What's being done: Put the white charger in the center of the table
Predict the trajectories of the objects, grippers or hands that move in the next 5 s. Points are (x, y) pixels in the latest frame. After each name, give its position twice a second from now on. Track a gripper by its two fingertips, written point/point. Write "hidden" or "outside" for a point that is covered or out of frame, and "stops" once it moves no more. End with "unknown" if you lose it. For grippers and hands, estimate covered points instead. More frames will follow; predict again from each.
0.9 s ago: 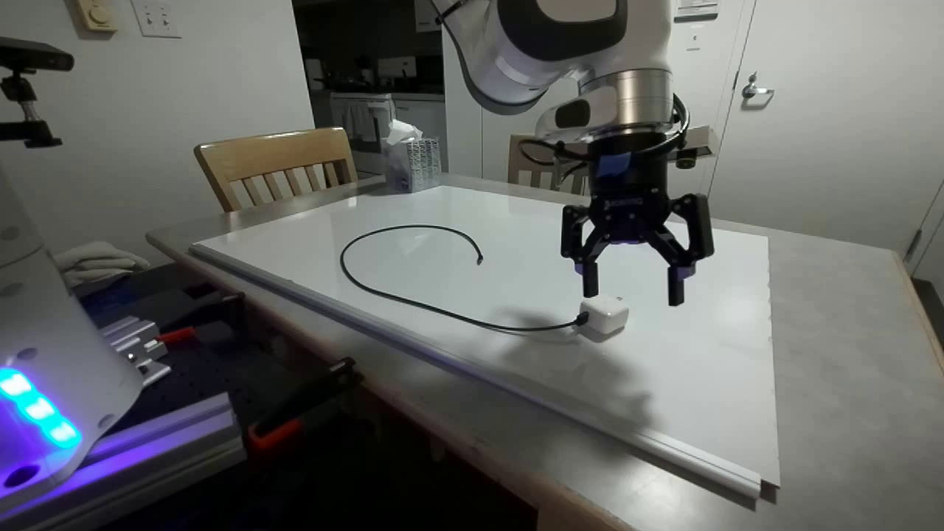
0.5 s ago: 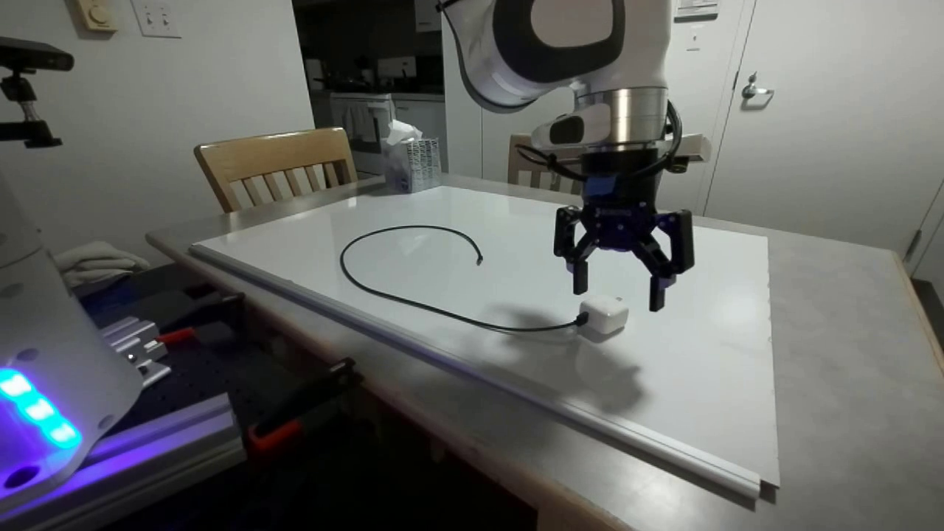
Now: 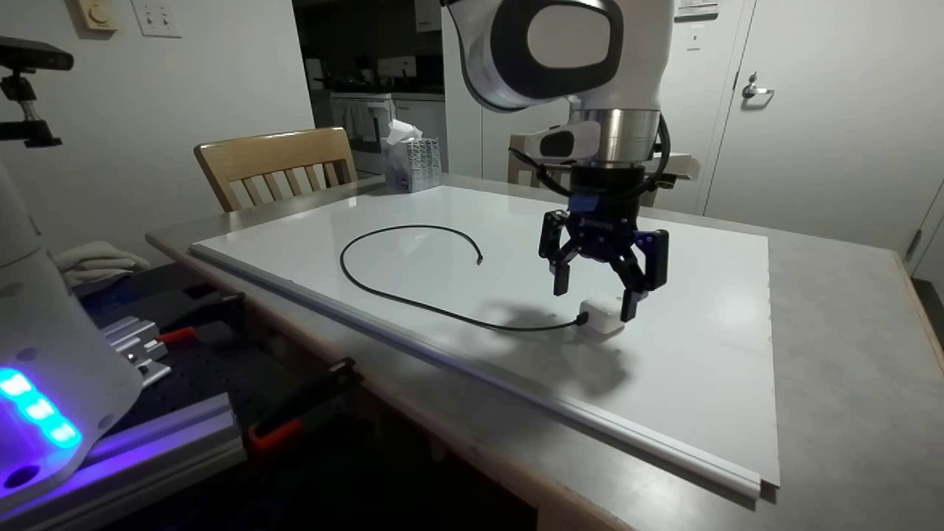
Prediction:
white charger with black cable: (603, 314) (603, 314) (603, 314) (602, 298) (600, 270) (597, 245) (592, 243) (572, 206) (544, 195) (517, 185) (491, 177)
gripper: (563, 296)/(627, 317) (561, 305)/(620, 332) (570, 318)/(597, 331) (587, 317)/(591, 318) (596, 282)/(601, 283) (594, 253)/(598, 253) (594, 255)/(599, 255) (576, 213)/(579, 212) (551, 195)/(553, 194) (541, 193)/(543, 192) (501, 190)/(502, 189)

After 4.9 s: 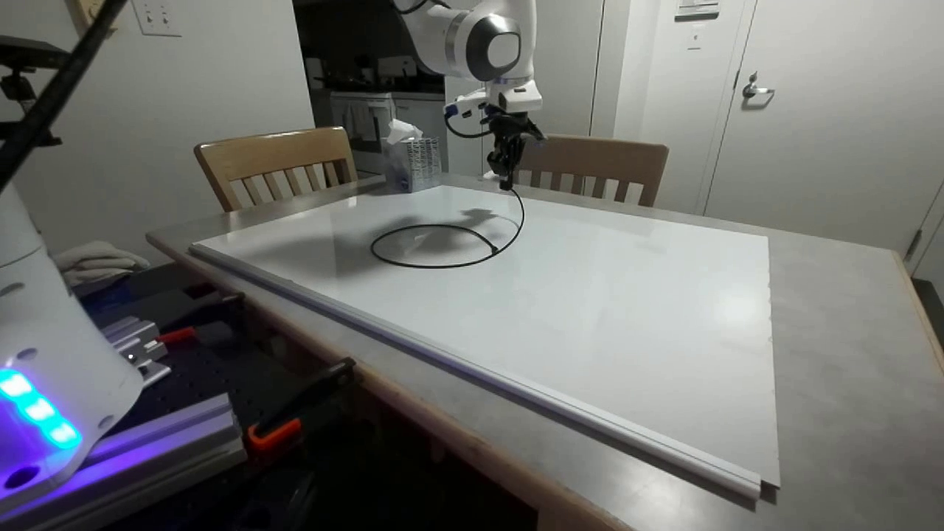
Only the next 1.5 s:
white charger with black cable: (493, 176) (481, 189) (488, 207) (488, 207)
gripper: (506, 189)/(507, 187) (497, 193)/(498, 192) (516, 187)/(521, 179) (537, 153)/(549, 138)

